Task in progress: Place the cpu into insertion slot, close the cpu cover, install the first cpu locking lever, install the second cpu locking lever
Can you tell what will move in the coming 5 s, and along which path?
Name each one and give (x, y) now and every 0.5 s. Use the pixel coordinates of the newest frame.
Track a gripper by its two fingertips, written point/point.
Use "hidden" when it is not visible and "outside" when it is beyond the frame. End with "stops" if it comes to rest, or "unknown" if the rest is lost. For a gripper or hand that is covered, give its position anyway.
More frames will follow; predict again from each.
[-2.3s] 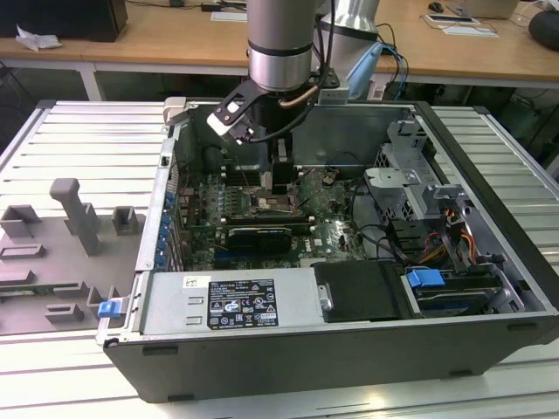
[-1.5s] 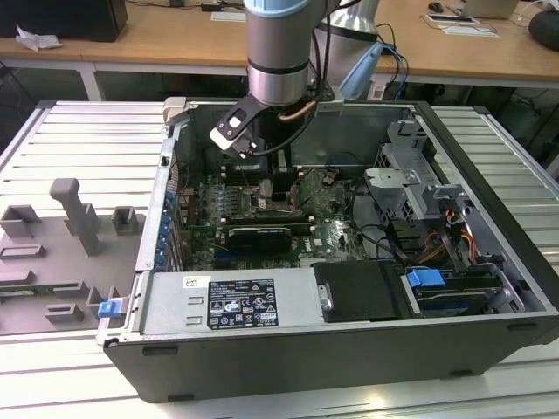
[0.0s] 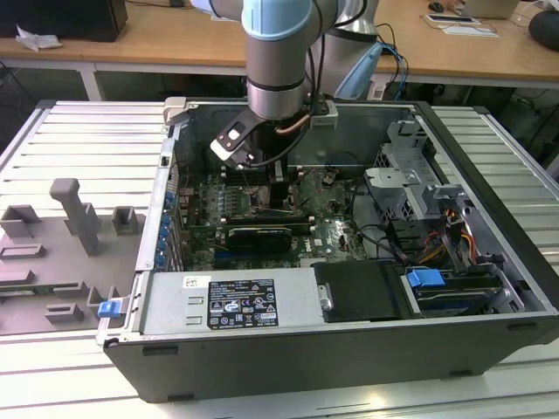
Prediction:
gripper: (278, 217)/(274, 199) (278, 219)/(274, 200) (277, 220)/(274, 202) (277, 221)/(274, 202) (277, 222)/(274, 200) (277, 221)/(274, 199) (278, 219)/(274, 197) (277, 215)/(274, 197) (276, 207)/(276, 203) (276, 203)/(276, 203) (276, 202)/(276, 202)

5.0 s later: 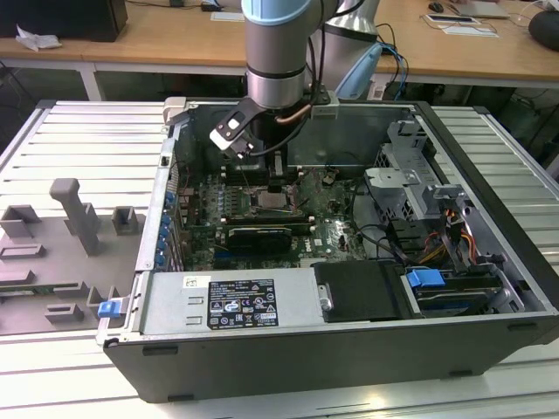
gripper: (276, 202)/(276, 202) (276, 200)/(276, 200) (276, 198)/(276, 198) (277, 193)/(277, 193) (277, 189)/(277, 188) (280, 188)/(280, 187) (281, 181)/(281, 181) (289, 181)/(289, 181) (289, 183)/(289, 183) stops

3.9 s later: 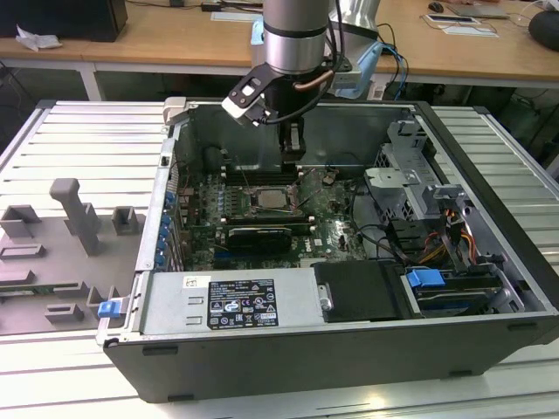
gripper: (289, 183)/(289, 182) (290, 183)/(290, 183) (293, 183)/(293, 183) (296, 183)/(296, 183) (300, 183)/(300, 183) (310, 183)/(310, 183) (323, 183)/(323, 183) (328, 184)/(328, 183) (331, 185)/(331, 184) (331, 188)/(331, 188) (329, 190)/(329, 189)

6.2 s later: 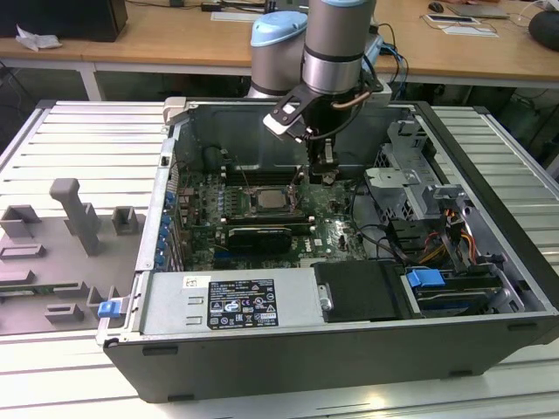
metal CPU socket cover: (297, 184) (294, 184) (291, 185) (287, 185) (284, 186) (282, 189) (279, 191) (276, 194) (273, 197) stops
gripper: (317, 192)/(317, 192) (312, 193)/(312, 193) (309, 193)/(309, 193) (304, 195)/(304, 194) (295, 197)/(295, 197) (286, 199)/(286, 199) (284, 200)/(284, 200) (282, 201)/(282, 201) (281, 203)/(280, 203) (276, 206)/(276, 205) (271, 209)/(271, 208)

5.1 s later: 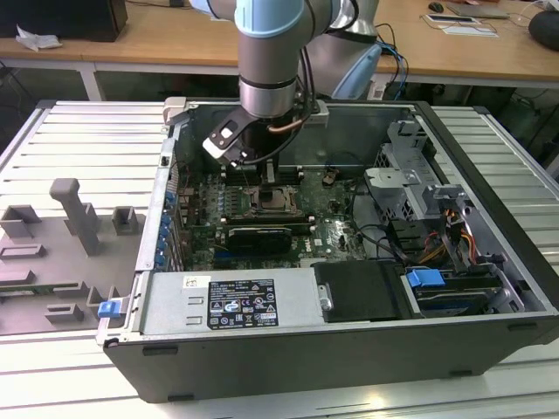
gripper: (268, 209)/(268, 209) (264, 210)/(264, 210) (266, 211)/(266, 211) (267, 207)/(267, 207) (271, 207)/(271, 206) (275, 206)/(275, 206) (280, 206)/(280, 206) stops

